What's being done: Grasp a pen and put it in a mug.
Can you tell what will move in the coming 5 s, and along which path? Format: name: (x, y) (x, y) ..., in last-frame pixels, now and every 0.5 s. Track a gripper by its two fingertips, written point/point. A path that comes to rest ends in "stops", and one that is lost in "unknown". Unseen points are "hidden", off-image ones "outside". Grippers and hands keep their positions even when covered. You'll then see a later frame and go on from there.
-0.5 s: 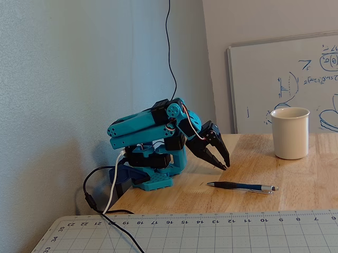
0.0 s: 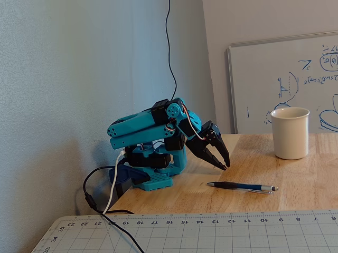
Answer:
blue and black pen: (245, 187) (245, 187) (245, 187) (245, 187) (245, 187) (246, 186) (284, 154) (298, 98) (292, 95) (295, 119) (295, 125)
black robot gripper: (229, 167)/(226, 170) (234, 167)/(233, 164) (239, 167)/(241, 158) (246, 180)/(251, 168) (236, 198)/(245, 184) (242, 188)/(245, 183) (283, 157)/(284, 153) (299, 101)/(297, 99) (294, 96)/(292, 95) (294, 98)/(287, 95) (285, 103)/(279, 103)

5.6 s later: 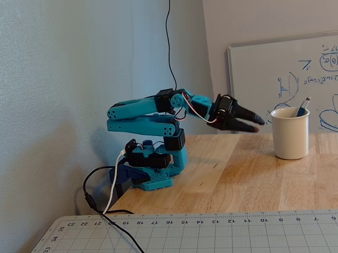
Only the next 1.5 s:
black robot gripper: (264, 123)/(259, 131) (243, 157)/(240, 161) (233, 166)/(230, 169) (224, 172)/(221, 176)

